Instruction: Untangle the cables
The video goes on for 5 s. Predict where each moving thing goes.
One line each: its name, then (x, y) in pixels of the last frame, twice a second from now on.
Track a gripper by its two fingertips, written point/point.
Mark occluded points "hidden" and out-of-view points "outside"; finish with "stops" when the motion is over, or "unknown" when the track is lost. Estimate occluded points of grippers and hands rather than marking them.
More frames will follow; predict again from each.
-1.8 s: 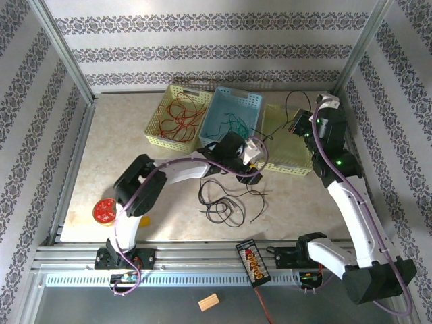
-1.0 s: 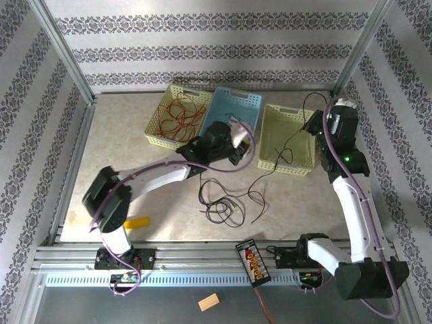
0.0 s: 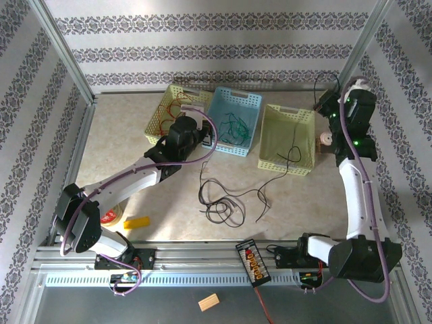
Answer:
black cable: (307, 114) (294, 94) (286, 121) (280, 132) (278, 132) (278, 132) (278, 132) (278, 132) (278, 133) stops
black cable: (273, 182) (280, 180) (280, 180) (280, 180) (280, 180) (280, 180) (280, 180) (286, 173) (289, 161) (287, 148) (286, 137)
robot's left gripper: (208, 119)/(208, 119) (233, 137)/(234, 138) (237, 140)/(237, 141) (268, 135)/(268, 135) (278, 134)/(278, 134) (245, 142)/(245, 142) (243, 143)/(243, 143) (243, 142)/(243, 142) (240, 144)/(240, 144) (232, 144)/(232, 144) (206, 153)/(207, 153)
robot's right gripper: (326, 94)/(327, 94) (309, 83)/(309, 83) (302, 99)/(305, 101) (305, 119)/(319, 129) (299, 153)/(313, 163) (290, 177)/(299, 187) (296, 172)/(299, 176) (302, 169)/(302, 169) (315, 126)/(315, 126) (304, 114)/(307, 117) (264, 134)/(276, 139)

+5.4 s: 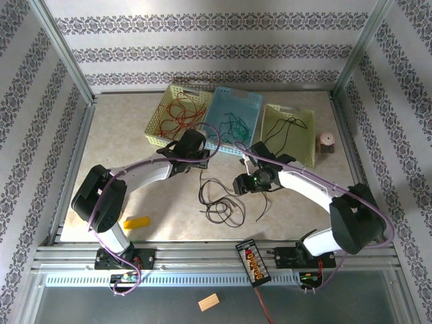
black cable: (236, 196) (234, 191) (233, 186) (234, 183) (256, 157) (285, 125) (285, 136) (285, 139) stops
robot's left gripper: (204, 157)/(204, 157) (204, 156)/(204, 156) (204, 156)/(204, 156) (204, 155)/(204, 155) (205, 154)/(205, 154) (204, 156)/(204, 156) (204, 156)/(204, 156) (203, 155)/(203, 155) (176, 155)/(176, 155) (170, 157)/(170, 157) (171, 156)/(171, 156)
robot's right gripper: (237, 190)/(250, 188) (238, 196)/(250, 196) (233, 180)/(246, 180) (240, 177)/(240, 177) (248, 128)/(248, 128) (304, 98)/(305, 98) (286, 130)/(293, 132) (280, 122)/(295, 125) (205, 193)/(214, 183) (205, 202)/(212, 191) (230, 197)/(240, 190)

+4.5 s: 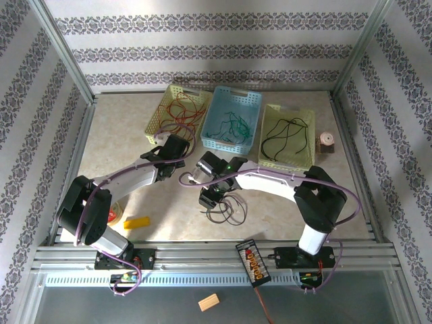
black cable: (225, 199) (225, 199) (225, 200) (225, 200) (224, 199) (235, 163) (268, 144) (293, 128) (293, 126) (285, 135) (283, 136)
robot's left gripper: (170, 157)/(170, 157) (171, 156)/(171, 156) (171, 155)/(172, 155) (172, 154)/(172, 154) (172, 154)/(172, 154) (179, 152)/(179, 152) (183, 151)/(183, 151) (183, 151)/(183, 151) (185, 152)/(185, 152) (203, 185)/(210, 190) (193, 202)/(202, 215)
robot's right gripper: (205, 202)/(212, 191) (230, 197)/(240, 190) (237, 201)/(244, 195) (234, 190)/(243, 184) (233, 198)/(233, 198) (243, 160)/(243, 160) (296, 134)/(296, 134) (316, 127)/(316, 127) (307, 129)/(307, 129) (299, 131)/(312, 138) (300, 132)/(314, 139)

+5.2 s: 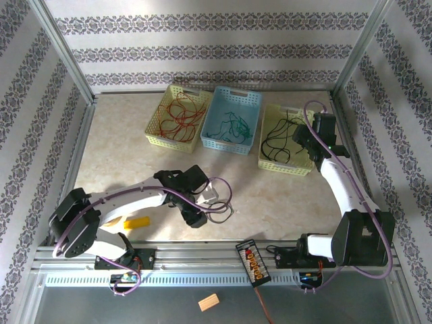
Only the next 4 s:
black cable: (216, 204) (215, 205) (239, 178) (263, 152) (286, 126) stops
robot's left gripper: (194, 205)/(201, 221) (202, 208)/(204, 212) (215, 165)/(215, 165) (257, 124)/(257, 124) (279, 118)/(286, 122) (229, 121)/(251, 130) (128, 142)/(153, 139) (128, 149)/(151, 149) (122, 156)/(145, 155)
robot's right gripper: (300, 132)/(314, 139) (300, 133)/(313, 140) (302, 133)/(315, 140) (316, 136)/(330, 144) (319, 137)/(334, 147) (313, 144)/(331, 155) (286, 150)/(310, 152) (282, 143)/(305, 145) (282, 143)/(305, 144)

